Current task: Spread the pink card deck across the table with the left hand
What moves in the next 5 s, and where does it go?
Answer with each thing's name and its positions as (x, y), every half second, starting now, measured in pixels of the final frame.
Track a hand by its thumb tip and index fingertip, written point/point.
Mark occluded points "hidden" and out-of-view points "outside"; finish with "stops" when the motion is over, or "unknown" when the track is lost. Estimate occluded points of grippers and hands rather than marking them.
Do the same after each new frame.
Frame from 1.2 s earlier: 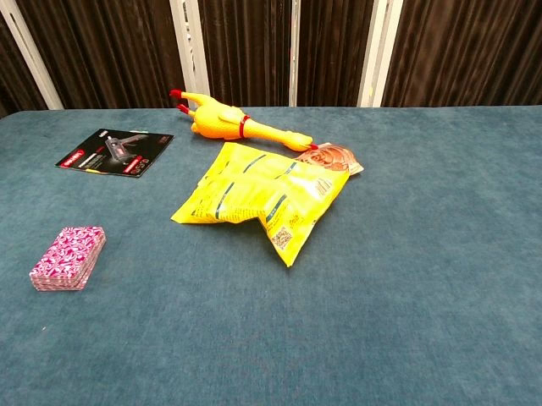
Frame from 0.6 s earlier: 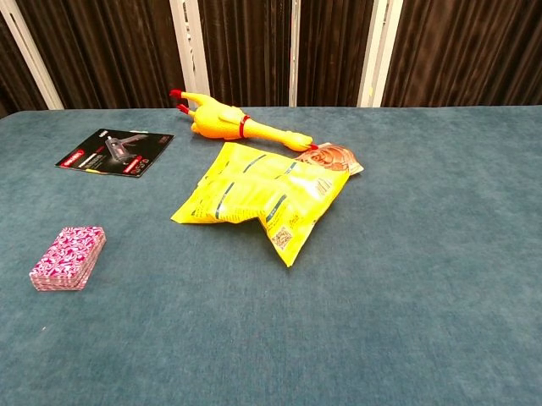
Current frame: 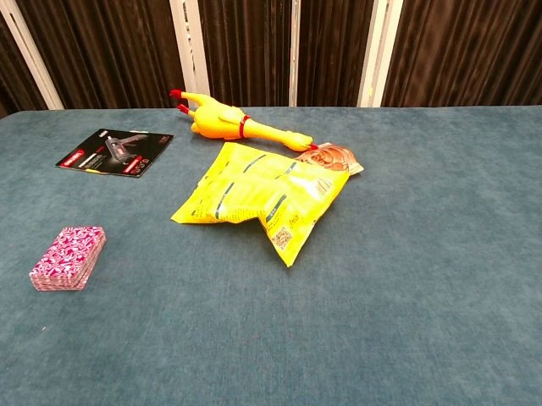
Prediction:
pink patterned card deck: (69, 256) (69, 256) (69, 256) (69, 257) (59, 245) (26, 238) (0, 261) (0, 266) (0, 268) (16, 252) (83, 246)
left robot hand: outside (13, 282)/(60, 201) (55, 286)/(95, 215) (63, 291)/(99, 229) (54, 275)/(89, 217) (23, 269)/(55, 210) (0, 291)/(24, 231) (0, 299)/(9, 228) (0, 297)/(7, 236) (4, 282)/(29, 224) (63, 277)/(100, 217)

